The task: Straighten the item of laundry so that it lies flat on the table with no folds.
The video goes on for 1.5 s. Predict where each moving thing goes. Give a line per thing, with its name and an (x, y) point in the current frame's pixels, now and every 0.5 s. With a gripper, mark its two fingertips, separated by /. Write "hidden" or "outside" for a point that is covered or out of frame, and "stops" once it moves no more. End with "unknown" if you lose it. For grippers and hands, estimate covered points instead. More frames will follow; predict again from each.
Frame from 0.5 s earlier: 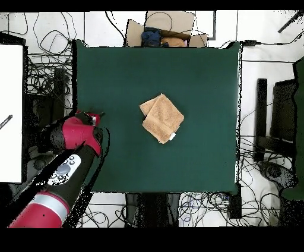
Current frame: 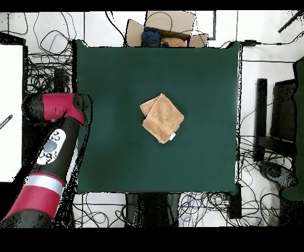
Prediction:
gripper: (78, 104)/(87, 105) (58, 86)/(67, 88) (41, 81)/(51, 84) (37, 70)/(48, 72)

